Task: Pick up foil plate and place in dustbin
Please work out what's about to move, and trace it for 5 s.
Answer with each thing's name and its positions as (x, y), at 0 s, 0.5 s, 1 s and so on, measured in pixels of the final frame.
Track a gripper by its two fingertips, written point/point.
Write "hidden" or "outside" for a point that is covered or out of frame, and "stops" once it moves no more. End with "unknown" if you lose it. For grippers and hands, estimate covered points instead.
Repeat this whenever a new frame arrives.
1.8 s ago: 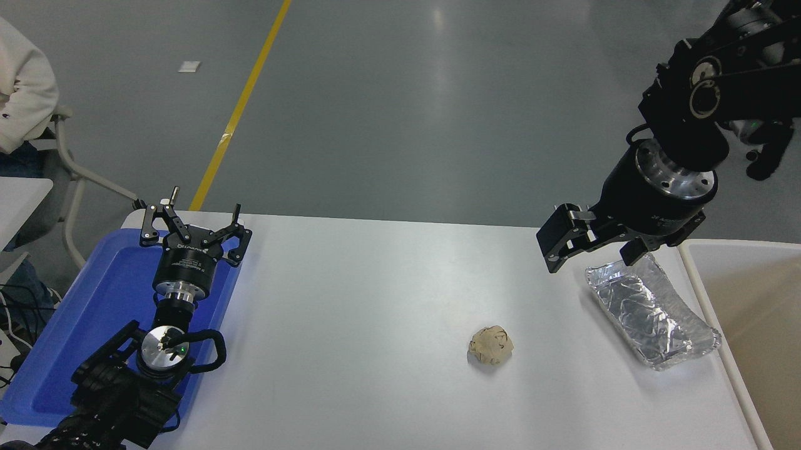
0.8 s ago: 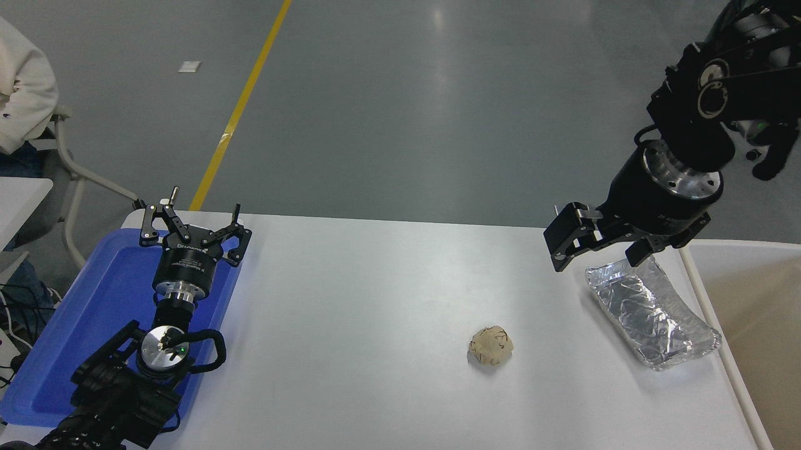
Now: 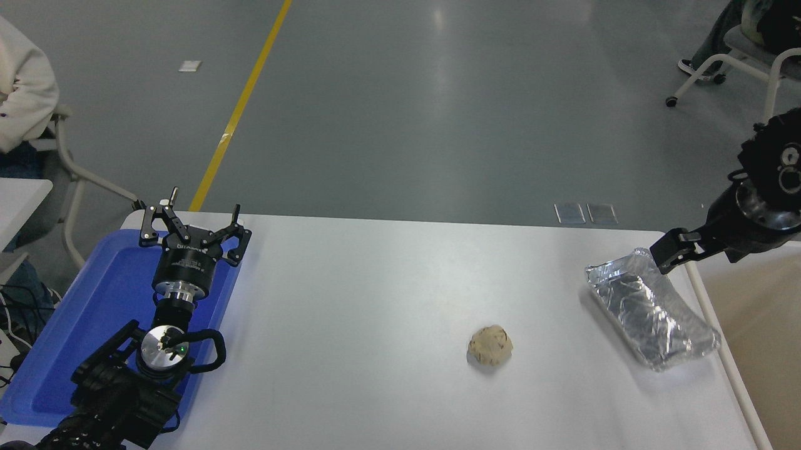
foil plate: (651, 312) (651, 312) (651, 312) (651, 312) (651, 312) (651, 312) (642, 306) (642, 302) (651, 291) (695, 254) (726, 223)
robot's right gripper: (666, 267)/(731, 258) (686, 281)/(748, 276) (677, 291)/(736, 299) (695, 313)/(753, 333) (695, 336)/(752, 363) (668, 346)/(708, 369) (675, 357)/(675, 357) (673, 351)/(673, 351) (705, 328)/(705, 328) (761, 284)/(761, 284) outside

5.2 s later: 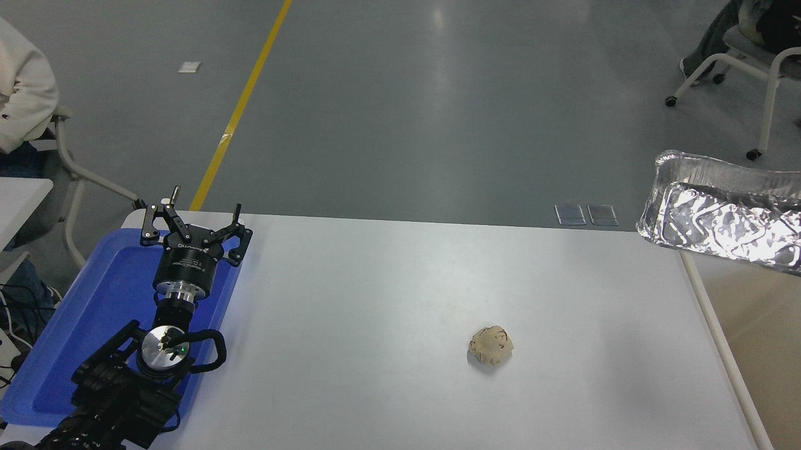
foil plate: (736, 212) (758, 201) (800, 210) (800, 241) (800, 282) (800, 306) hidden hidden hidden hidden hidden
robot's right gripper: outside outside outside outside outside outside outside outside (747, 237)/outside (693, 220)/(752, 237) (643, 217)/(705, 225)

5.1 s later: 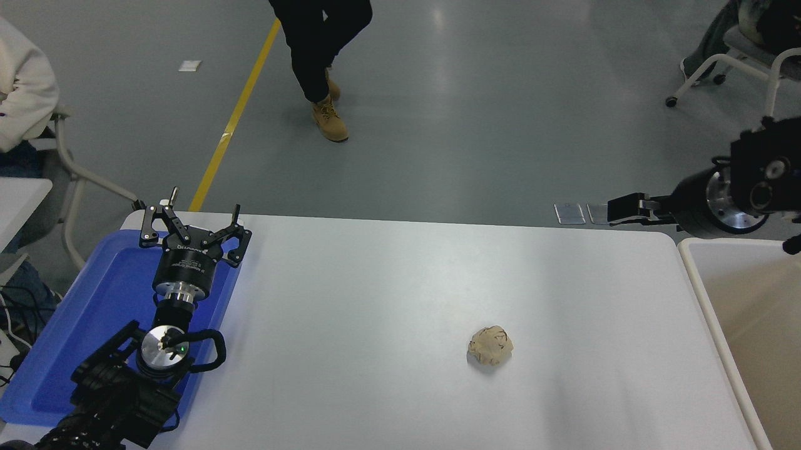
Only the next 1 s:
robot's right gripper: (628, 218)/(690, 224) (534, 237)/(595, 237) (523, 265)/(589, 263)

